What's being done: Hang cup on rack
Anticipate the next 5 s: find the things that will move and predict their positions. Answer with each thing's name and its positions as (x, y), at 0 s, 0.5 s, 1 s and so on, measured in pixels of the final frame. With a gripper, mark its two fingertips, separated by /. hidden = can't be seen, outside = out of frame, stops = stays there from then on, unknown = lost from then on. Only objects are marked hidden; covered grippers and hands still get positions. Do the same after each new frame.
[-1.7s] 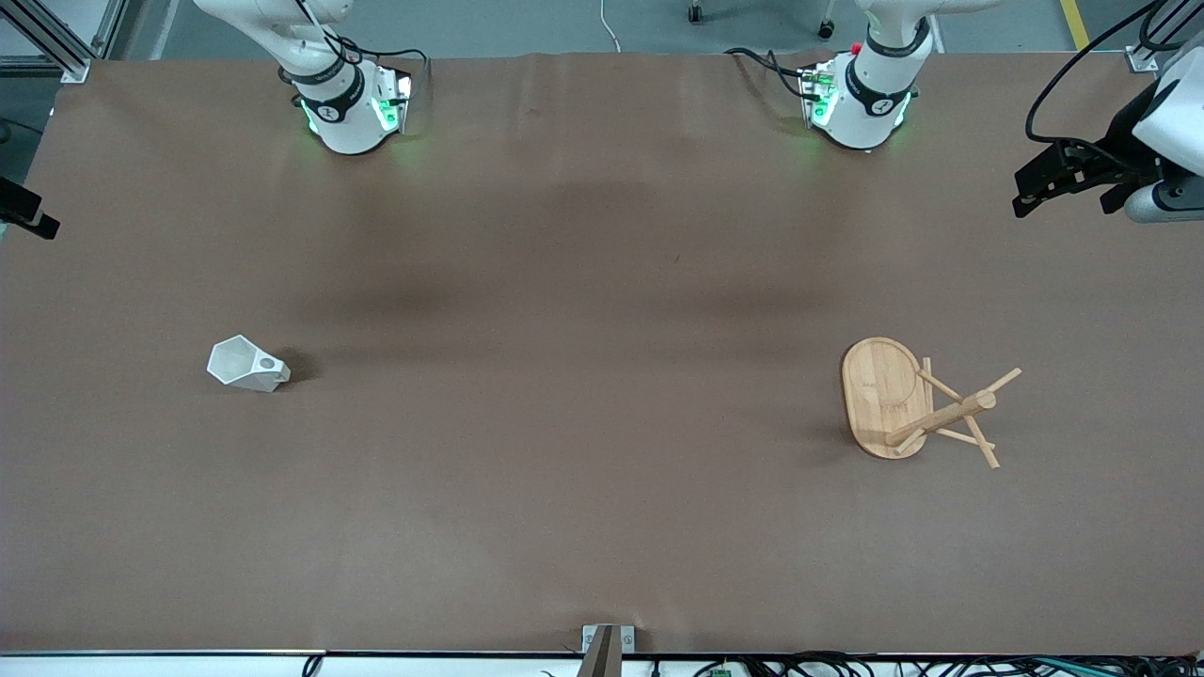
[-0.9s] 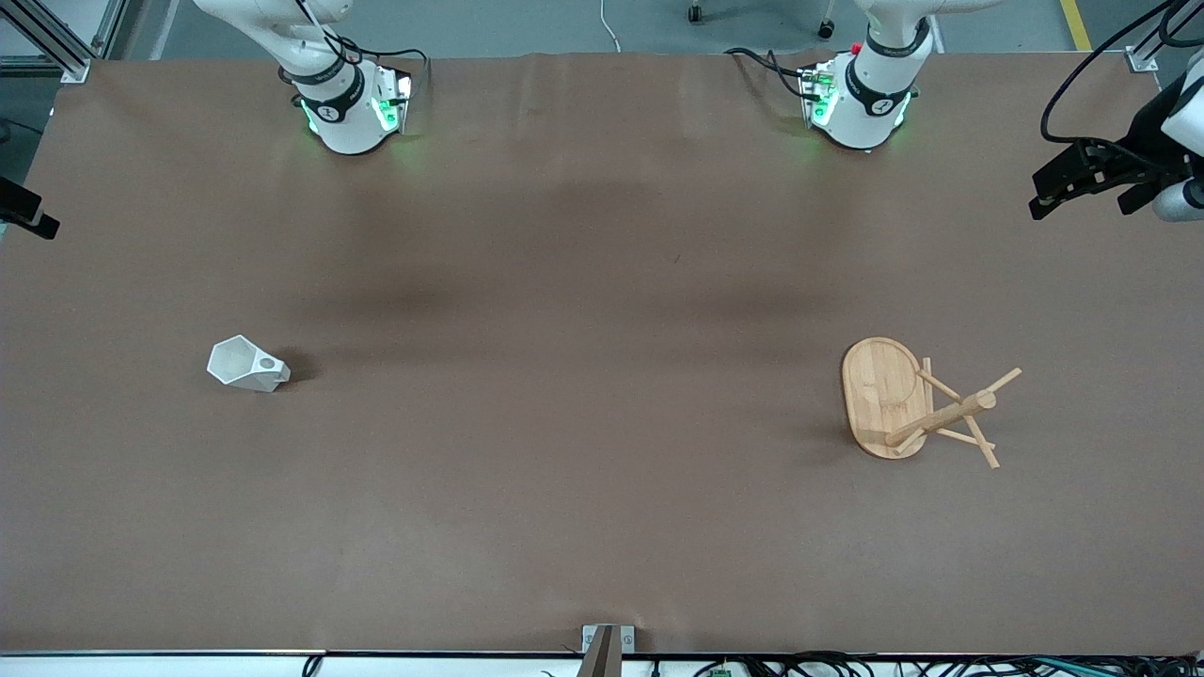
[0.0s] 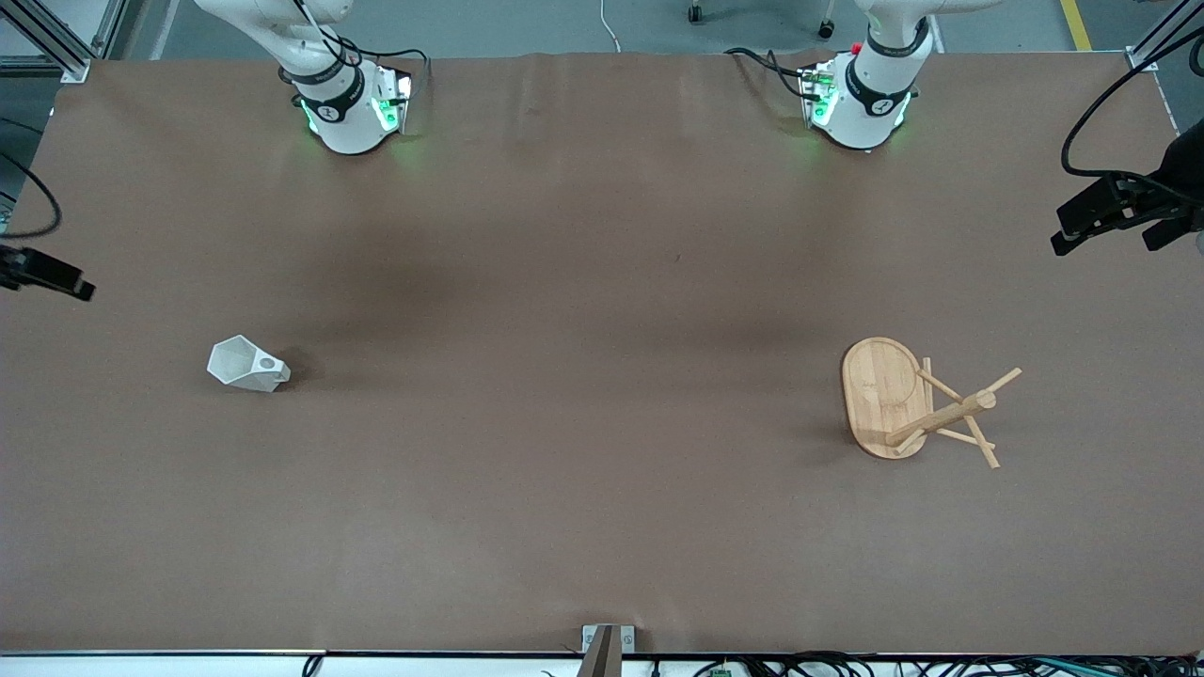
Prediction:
white faceted cup: (246, 365) (246, 365) (246, 365) (246, 365) (241, 364) (222, 361) (284, 354) (385, 315) (474, 277) (524, 247) (538, 236)
robot's left gripper: (1059, 248)/(1144, 243) (1064, 238)/(1148, 232) (1052, 226)/(1134, 216) (1035, 221)/(1117, 212) (1033, 221)/(1116, 212) (1014, 220)/(1098, 215) (1004, 223)/(1088, 219) (864, 223)/(939, 245) (653, 194)/(713, 240) (603, 176)/(649, 232) (571, 190)/(609, 248)
robot's right gripper: (22, 283)/(88, 293) (138, 329)/(191, 337) (186, 350)/(234, 358) (201, 361)/(237, 367) (219, 363)/(226, 365) (202, 357)/(205, 357) (250, 360)/(253, 360) (373, 323)/(375, 322) (476, 283)/(477, 282) (531, 251)/(531, 250) (554, 234)/(554, 233)

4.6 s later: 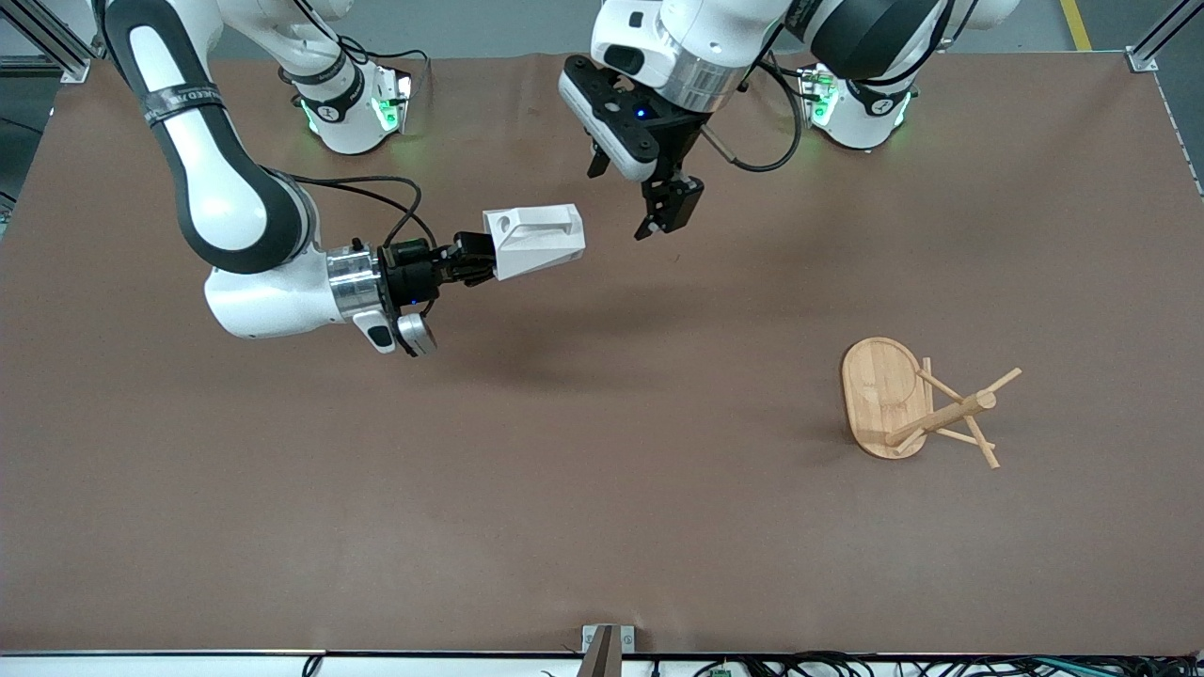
white faceted cup: (532, 241) (539, 235) (547, 229) (555, 227) (565, 231) (638, 277) (716, 326) (763, 336) (805, 340) (829, 342) (864, 359)
robot's left gripper: (596, 178)/(640, 235) (569, 192)/(606, 250) (558, 194)/(589, 249) (561, 198)/(584, 243) (574, 202)/(597, 246) (611, 225)/(641, 266) (709, 290)/(761, 316) (761, 302)/(818, 311) (788, 314)/(840, 315) (807, 310)/(856, 318) (854, 329)/(902, 341)
robot's right gripper: (536, 247)/(537, 246) (554, 234)/(554, 233) (555, 234)/(555, 233) (561, 229)/(561, 228) (562, 234)/(563, 227) (481, 273)/(498, 254) (278, 316)/(324, 304) (127, 309)/(193, 305) outside/(73, 243) outside/(70, 227) outside/(67, 226)

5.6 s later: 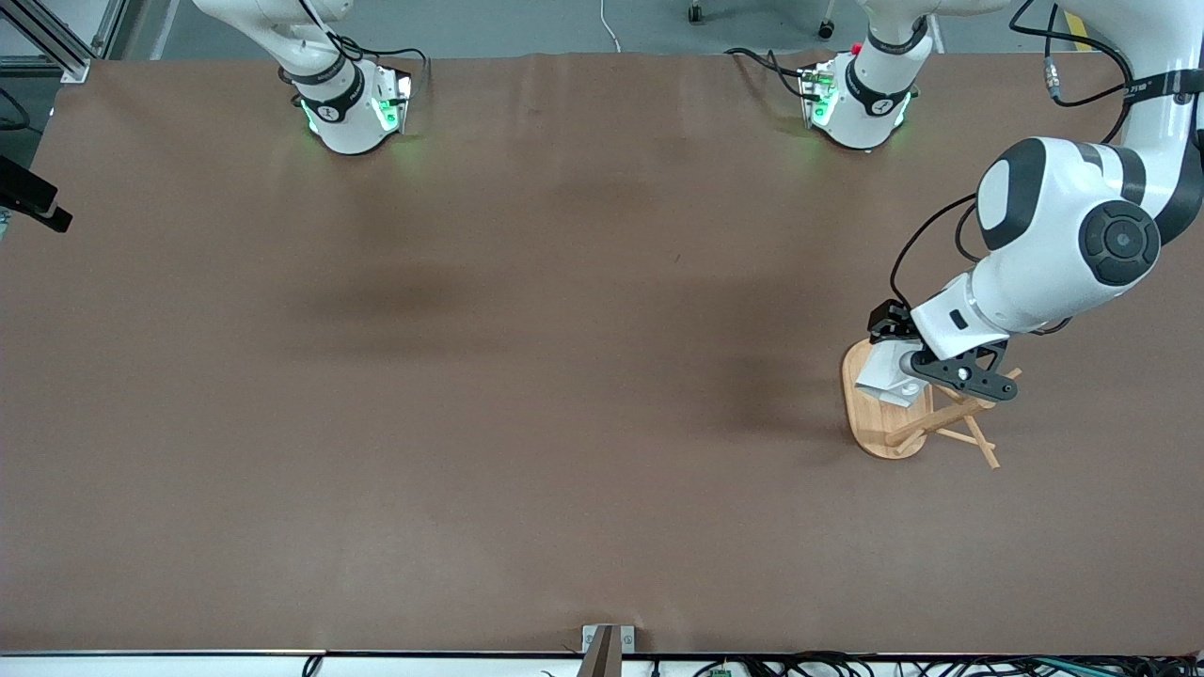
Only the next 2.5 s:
white faceted cup: (892, 370) (901, 377) (914, 398) (926, 422) (922, 410) (922, 410)
robot's left gripper: (876, 339)/(923, 354) (890, 346)/(937, 361) (896, 352)/(945, 366) (908, 354)/(970, 368) (976, 329)/(1046, 334) (1020, 273)/(1100, 278)

